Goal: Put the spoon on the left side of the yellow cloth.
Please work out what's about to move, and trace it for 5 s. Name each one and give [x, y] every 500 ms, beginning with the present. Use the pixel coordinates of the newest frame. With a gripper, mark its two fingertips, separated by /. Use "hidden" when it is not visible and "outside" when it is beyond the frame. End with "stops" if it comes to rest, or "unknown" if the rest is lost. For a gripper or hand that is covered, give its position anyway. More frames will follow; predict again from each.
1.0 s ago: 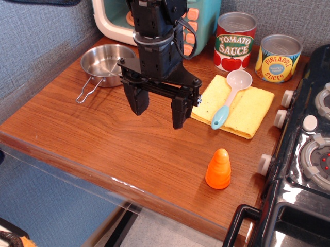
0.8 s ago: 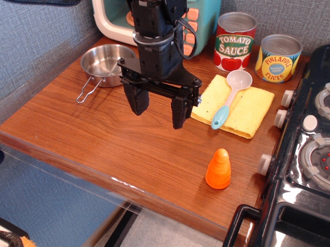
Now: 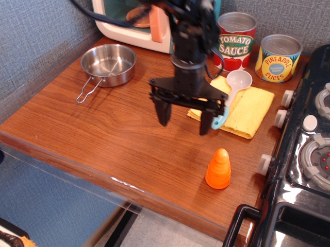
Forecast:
white spoon with blue handle: [231, 98] [234, 94] [231, 92] [231, 92] [231, 92] [231, 92] [231, 92] [231, 93] [230, 68] [202, 71] [159, 95]
black robot gripper: [164, 125]/[203, 134] [188, 124]/[226, 132] [198, 125]/[236, 133] [202, 108]/[241, 114] [204, 111]/[241, 118] [203, 116]/[238, 124] [206, 118]/[235, 124] [211, 120]/[231, 123] [209, 100]/[228, 102] [180, 102]/[200, 105] [134, 122]/[151, 127]

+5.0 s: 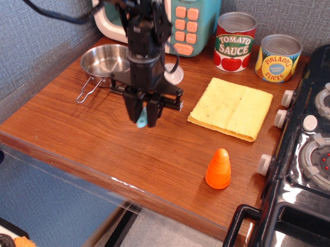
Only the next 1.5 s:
black robot gripper: [134, 122]/[151, 127] [132, 121]/[150, 126] [128, 114]/[156, 122] [133, 99]/[168, 110]

